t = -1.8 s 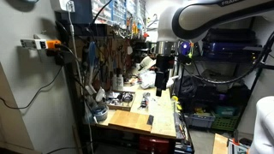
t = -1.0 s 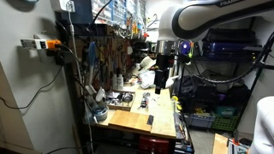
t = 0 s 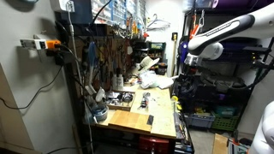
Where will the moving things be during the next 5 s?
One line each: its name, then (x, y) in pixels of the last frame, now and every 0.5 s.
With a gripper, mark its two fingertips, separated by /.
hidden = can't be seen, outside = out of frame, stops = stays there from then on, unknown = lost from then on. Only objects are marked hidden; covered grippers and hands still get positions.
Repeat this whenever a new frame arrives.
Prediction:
gripper: (187, 90)/(179, 90) (193, 100)/(185, 99) (197, 109)/(188, 107) (197, 108)/(187, 107) (197, 107)/(188, 106) (200, 109)/(190, 107) (197, 115)/(188, 113) (195, 116)/(187, 114) (195, 118)/(186, 117) stops

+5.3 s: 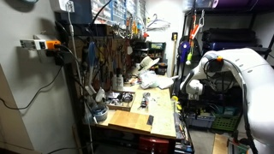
workbench tool drawer: (178, 120) (178, 120) (178, 120) (178, 120) (181, 120) (185, 121) stops
gripper: (196, 119)/(187, 118) (193, 119)/(184, 117) (193, 120)/(184, 119) (194, 119)/(185, 119) (199, 119)/(189, 119) (206, 119)/(197, 120) (207, 118)/(197, 119) (205, 111)/(196, 112) (210, 111)/(204, 115) (203, 108)/(199, 114) (198, 99)/(194, 104)

